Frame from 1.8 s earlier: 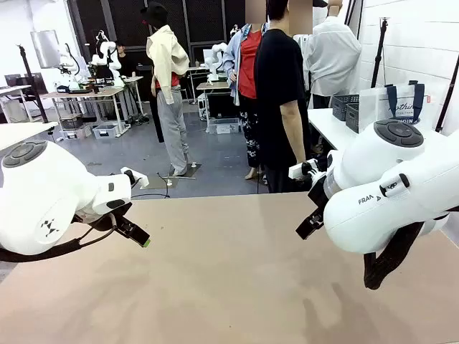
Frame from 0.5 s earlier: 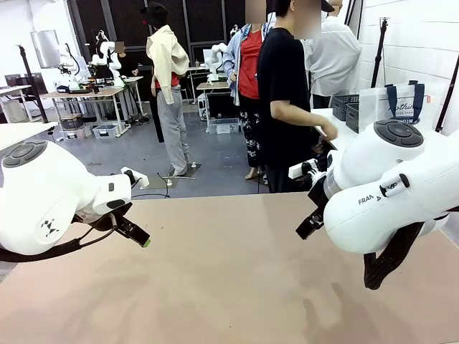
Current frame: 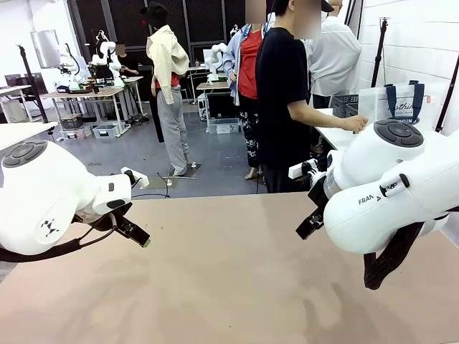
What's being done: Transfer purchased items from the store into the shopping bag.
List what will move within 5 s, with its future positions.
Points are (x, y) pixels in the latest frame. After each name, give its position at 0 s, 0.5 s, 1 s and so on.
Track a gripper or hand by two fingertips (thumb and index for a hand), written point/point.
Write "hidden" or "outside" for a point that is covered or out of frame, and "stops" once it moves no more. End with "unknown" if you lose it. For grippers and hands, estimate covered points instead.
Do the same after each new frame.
translucent shopping bag with navy handles: (397, 115) (397, 113) (372, 103) (341, 105) (302, 125) (270, 150) (255, 176) (241, 202) (232, 218) stops
hand on the left: (366, 118)/(366, 124) (364, 119)/(366, 125) (338, 110)/(340, 116) (306, 109)/(308, 114) (266, 117)/(266, 124) (246, 132)/(246, 141) (235, 154)/(234, 165) (224, 175)/(222, 189) (220, 180)/(217, 194) (218, 176)/(215, 186) (211, 187)/(207, 196)
hand on the right: outside outside outside outside outside outside outside outside (272, 196)/(276, 214) (300, 180)/(303, 190) (301, 183)/(306, 192)
robot's left gripper: (146, 244)/(124, 231) (146, 244)/(124, 231) (146, 244)/(124, 231) (146, 244)/(124, 231) (146, 244)/(124, 231) (146, 244)/(124, 231) (146, 244)/(124, 231) (146, 244)/(124, 231) (147, 245)/(124, 231) (158, 235)/(134, 226) (179, 187)/(153, 182)
robot's right gripper: (324, 220)/(301, 237) (324, 220)/(301, 237) (324, 220)/(301, 237) (324, 220)/(301, 237) (324, 220)/(301, 237) (324, 220)/(301, 237) (324, 220)/(301, 237) (324, 220)/(301, 237) (323, 220)/(300, 237) (312, 212)/(287, 226) (319, 165)/(292, 178)

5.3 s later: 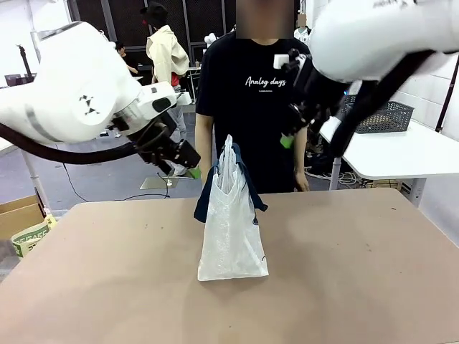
dark gray plastic basket: (379, 117) (379, 117) (379, 117) (379, 117) (379, 117) (379, 117) (379, 117) (370, 111) (367, 109) (369, 111) (366, 122)
hand on the left: (211, 185)/(207, 194) (213, 180)/(210, 190) (250, 188)/(246, 196) (290, 179)/(285, 188) (322, 159)/(317, 169) (339, 143)/(334, 153) (356, 128)/(352, 136) (370, 107)/(376, 116) (362, 106)/(369, 115) (361, 107)/(369, 116) (352, 113)/(360, 123)
hand on the right: (298, 186)/(305, 193) outside outside outside (338, 112)/(339, 122) (356, 107)/(354, 117) (356, 107)/(359, 113) outside outside outside outside
robot's left gripper: (200, 175)/(173, 172) (206, 172)/(179, 168) (215, 160)/(186, 163) (223, 168)/(194, 173) (224, 160)/(195, 166) (223, 161)/(194, 167) (222, 166)/(193, 171) (221, 173)/(192, 179) (223, 180)/(194, 186) (220, 182)/(199, 186) (207, 179)/(200, 181)
robot's right gripper: (310, 130)/(282, 141) (303, 123)/(275, 134) (282, 131)/(254, 133) (270, 136)/(242, 135) (265, 141)/(237, 139) (258, 144)/(230, 141) (253, 150)/(225, 147) (254, 161)/(227, 158) (257, 166)/(229, 162) (251, 169)/(232, 166) (248, 170)/(243, 170)

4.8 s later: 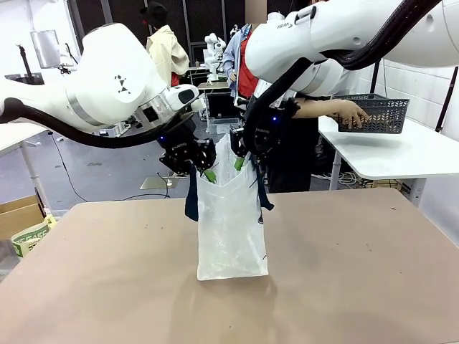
dark gray plastic basket: (370, 114) (360, 133) (349, 152) (342, 175) (348, 207) (360, 223) (365, 229) stops
brown spiral notebook: hidden hidden hidden (334, 174) (343, 204) (354, 222) (358, 227) (359, 228) (358, 206) (342, 166) (331, 168)
small tape dispenser: hidden hidden hidden hidden (323, 231) (334, 251) (339, 257) stops
yellow utility knife: hidden hidden hidden hidden (372, 234) (389, 253) (395, 260) stops
hand on the left: (359, 109)/(369, 119) (340, 119)/(347, 129) (320, 129)/(326, 139) (303, 142)/(307, 153) (298, 165)/(301, 181) (309, 181)/(305, 195) (313, 184)/(309, 199) (342, 200)/(330, 221) (344, 192)/(334, 202) (326, 143)/(331, 151) (314, 147)/(316, 158)
hand on the right: outside outside outside (324, 140)/(322, 149) (324, 162)/(321, 174) (331, 172)/(326, 186) (334, 176)/(330, 191) (339, 156)/(335, 167) (357, 150)/(356, 165) (357, 235)/(367, 239) (328, 235)/(344, 241)
robot's left gripper: (213, 180)/(200, 182) (193, 182)/(192, 182) (177, 178)/(177, 178) (173, 186)/(172, 186) stops
robot's right gripper: (247, 171)/(237, 169) (264, 171)/(263, 171) (286, 171)/(286, 171) (304, 170)/(303, 170) (295, 170)/(295, 170) stops

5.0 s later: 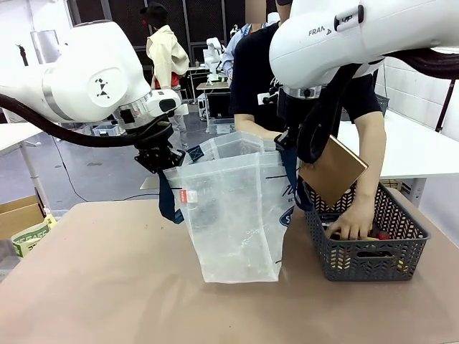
brown spiral notebook: (331, 168) (324, 143) (281, 138) (237, 132) (243, 172) (237, 240) (235, 247) stops
black stapler: (344, 232) (354, 211) hidden hidden hidden (276, 87) (225, 148) (224, 206) (222, 252) stops
hand on the left: (314, 147)/(316, 158) (296, 132)/(298, 142) (257, 125)/(253, 133) (219, 119)/(208, 125) (218, 163)/(208, 174) (221, 176)/(209, 186) (219, 100)/(213, 102) (251, 114)/(249, 120) (281, 126)/(285, 136) (344, 220)/(331, 225) (357, 242)/(346, 249)
hand on the right: (328, 235)/(344, 241) (346, 199)/(364, 222) outside outside (273, 100)/(280, 104) (263, 100)/(276, 95) (220, 130)/(236, 161) outside (341, 158)/(344, 176) (358, 210)/(378, 225) (353, 218)/(382, 234)
robot's right gripper: (295, 167)/(295, 167) (292, 173)/(292, 173) (293, 178)/(293, 179) stops

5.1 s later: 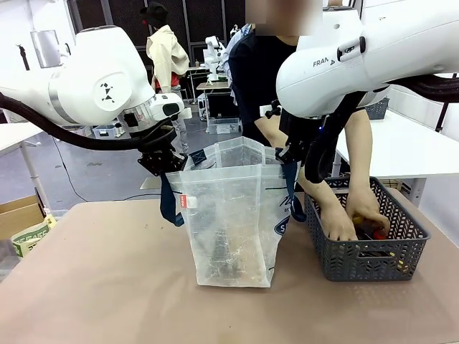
yellow tape measure: (361, 221) (363, 219) (363, 204) (358, 168) (365, 126) hidden (225, 156) (225, 179) (224, 217) (224, 233) (224, 233)
red-handled screwdriver: (378, 231) (377, 230) (376, 216) (373, 180) (377, 134) hidden (245, 159) (247, 192) (251, 247) (252, 269) (252, 269)
black-framed glasses: (369, 249) (364, 238) (361, 223) (360, 225) (360, 183) (264, 117) (223, 92) (221, 120) (233, 175) (236, 222) (235, 254)
small tape dispenser: (342, 252) (341, 245) (333, 231) (333, 230) (343, 197) (267, 134) (236, 116) (235, 156) (242, 226) (246, 256) (246, 258)
yellow utility knife: (396, 261) (396, 261) (392, 258) (386, 256) stops
hand on the left: (356, 242)/(347, 251) (354, 236)/(345, 246) (340, 222)/(330, 233) (342, 223)/(332, 233) (348, 181)/(342, 201) (266, 126)/(268, 144) (235, 104)/(232, 128) (232, 123)/(224, 145) (235, 164)/(224, 178) (257, 148)/(251, 159) (289, 113)/(291, 125)
hand on the right: (351, 218)/(381, 234) (356, 216)/(388, 233) (356, 206)/(386, 223) (360, 173)/(380, 186) (370, 129)/(377, 141) outside (242, 145)/(252, 161) outside outside outside (357, 188)/(372, 202)

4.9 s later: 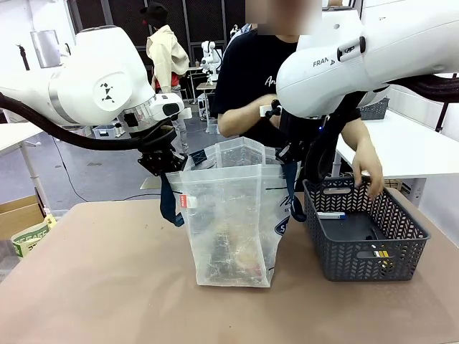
white marker with blue cap: (331, 215) (331, 215) (331, 215) (333, 215) (341, 205) (339, 186) (271, 125) (222, 126) (231, 222) (234, 260) (234, 264)
yellow utility knife: (384, 255) (379, 250) (374, 245) (373, 228) (386, 175) (388, 156) hidden (233, 143) (234, 229) (229, 241) (228, 238)
black and white pen: (376, 247) (373, 245) (370, 243) (368, 231) (380, 177) (384, 155) hidden (237, 140) (239, 231) (240, 261) (240, 263)
hand on the left: (284, 104)/(287, 116) (308, 148)/(307, 159) (332, 192)/(327, 201) (347, 216)/(341, 225) (350, 202)/(349, 214) (346, 184)/(347, 195) (279, 120)/(279, 133) (232, 126)/(218, 139) (233, 127)/(212, 145) (227, 157)/(218, 170) (234, 168)/(228, 178)
hand on the right: (357, 184)/(372, 199) (357, 205)/(373, 216) (358, 225)/(375, 233) (360, 226)/(378, 234) (381, 169)/(375, 181) (386, 148)/(372, 161) outside (232, 133)/(240, 151) (240, 107)/(243, 127) (311, 166)/(315, 179) (330, 183)/(334, 193)

